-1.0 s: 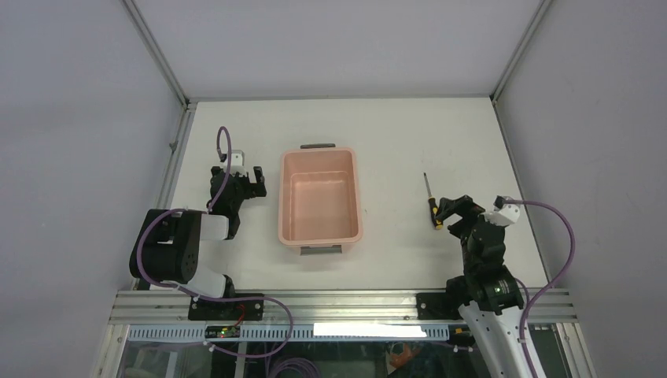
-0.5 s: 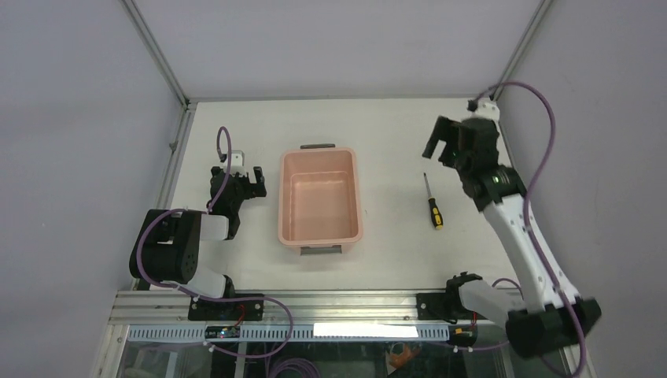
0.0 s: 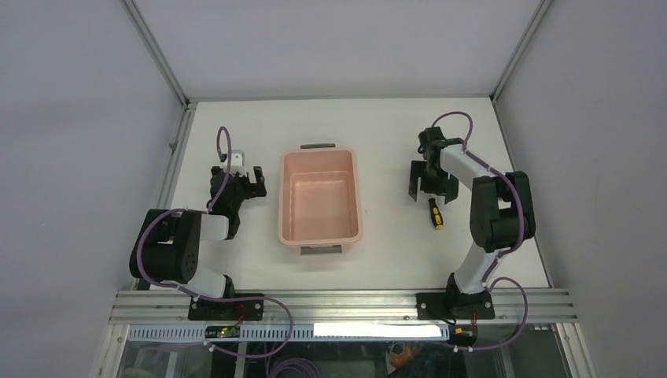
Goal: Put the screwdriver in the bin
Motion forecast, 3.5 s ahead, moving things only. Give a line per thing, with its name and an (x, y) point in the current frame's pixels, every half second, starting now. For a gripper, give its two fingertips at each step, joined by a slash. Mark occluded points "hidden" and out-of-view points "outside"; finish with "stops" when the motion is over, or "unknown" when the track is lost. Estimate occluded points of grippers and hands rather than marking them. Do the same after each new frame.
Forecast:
black and yellow screwdriver: (432, 203) (429, 202) (416, 164) (338, 183) (327, 210) (326, 215) stops
right gripper: (413, 199)/(447, 203) (427, 205)/(433, 206) (412, 166)/(419, 167) (335, 187)/(342, 185) (323, 214)/(332, 212) (337, 216)/(366, 216) (385, 215)/(419, 227) (406, 218)/(441, 235)

